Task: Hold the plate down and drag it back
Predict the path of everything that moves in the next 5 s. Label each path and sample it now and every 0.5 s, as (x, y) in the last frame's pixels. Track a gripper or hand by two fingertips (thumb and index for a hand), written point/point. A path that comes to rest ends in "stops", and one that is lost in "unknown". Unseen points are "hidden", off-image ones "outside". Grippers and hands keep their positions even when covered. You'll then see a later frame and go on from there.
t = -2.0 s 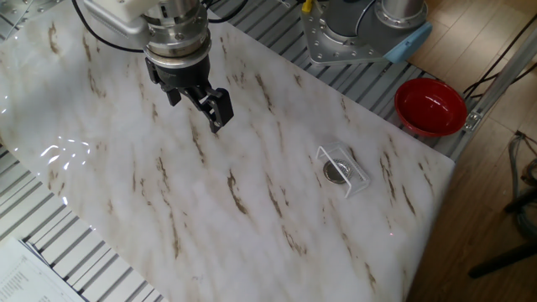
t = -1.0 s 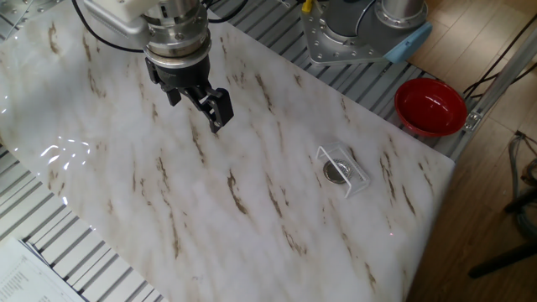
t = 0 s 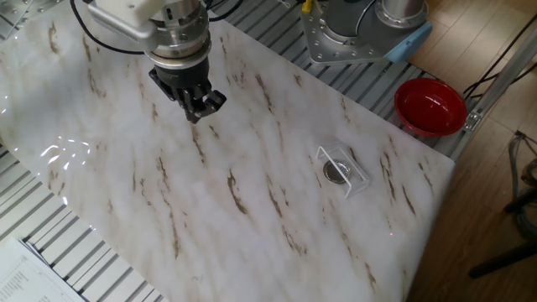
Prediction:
gripper: (195, 118)/(195, 117) (198, 120)/(197, 120) (210, 128)/(209, 128) (217, 137)/(216, 136) (219, 141)/(218, 140) (220, 142)/(219, 142) (223, 142)/(222, 142) (230, 137)/(230, 136) (269, 146)/(268, 146) (295, 155)/(294, 155) (301, 142)/(300, 142)

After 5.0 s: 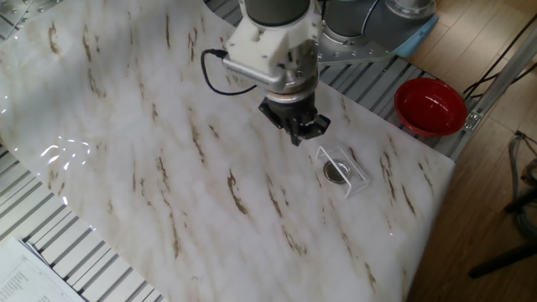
gripper: (300, 141)/(300, 141) (299, 159)/(299, 159) (303, 178)/(302, 178) (314, 184)/(314, 184) (313, 178)/(312, 178) (314, 168)/(313, 168) (316, 166)/(315, 166) (323, 172)/(322, 172) (325, 174)/(325, 173) (330, 174)/(329, 174) (332, 175)/(332, 174)

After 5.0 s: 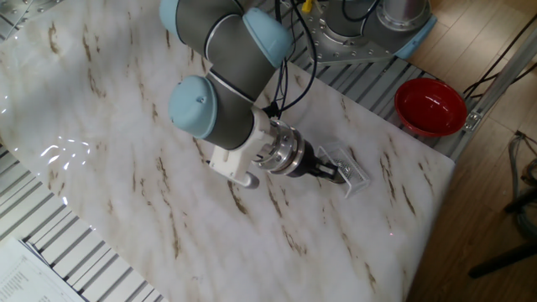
clear acrylic stand: (342, 169) (342, 169) (342, 169) (348, 165) (353, 161) (355, 159) (355, 159) (353, 155) (350, 149) (347, 142) (343, 136)
human hand: outside (413, 292)/(405, 254) (356, 197)/(327, 143) (358, 193)/(335, 142) (360, 189)/(342, 141) (361, 187)/(345, 140) (361, 187)/(345, 140) (360, 183)/(345, 140) (359, 175)/(346, 140) (358, 168)/(346, 139) (368, 180)/(360, 154)
gripper: (332, 175)/(332, 174) (334, 174)/(334, 173) (336, 173)/(336, 173) (336, 173)/(336, 173) (333, 174)/(332, 174) (330, 177)/(330, 177) (328, 180)/(327, 179) (320, 175)/(319, 175) (330, 177)/(330, 177) (335, 180)/(335, 179) (334, 180)/(333, 180)

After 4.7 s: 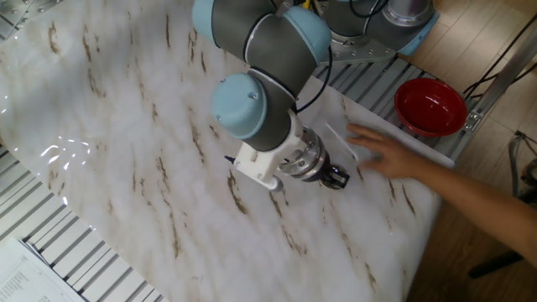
small round metal plate: (334, 177) (326, 179) (318, 180) (314, 182) (313, 185) (313, 185) (313, 185) (310, 185) (298, 184) (279, 178) (270, 175)
clear acrylic stand: (347, 141) (341, 132) (337, 127) stops
human hand: (358, 166)/(347, 139) (375, 190)/(369, 163) (384, 204)/(382, 178) outside outside outside outside outside outside outside outside
gripper: (336, 180)/(335, 180) (332, 180)/(331, 179) (315, 181)/(314, 181) (284, 177)/(283, 177) (297, 170)/(297, 169) (332, 175)/(331, 174) (340, 180)/(340, 180) (334, 182)/(333, 182) (327, 186)/(326, 186) (304, 182)/(304, 182) (288, 178)/(288, 178)

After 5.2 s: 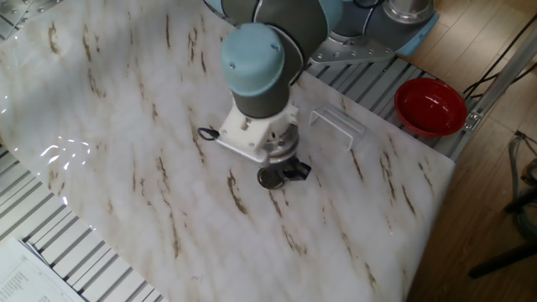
gripper: (287, 178)/(286, 178) (271, 172)/(271, 171) (250, 169)/(249, 169) (247, 184)/(247, 184) (249, 172)/(248, 172) (260, 142)/(259, 142) (269, 140)/(268, 140) (270, 141)/(269, 141) (276, 121)/(276, 121) (271, 109)/(270, 108) (237, 82)/(236, 82)

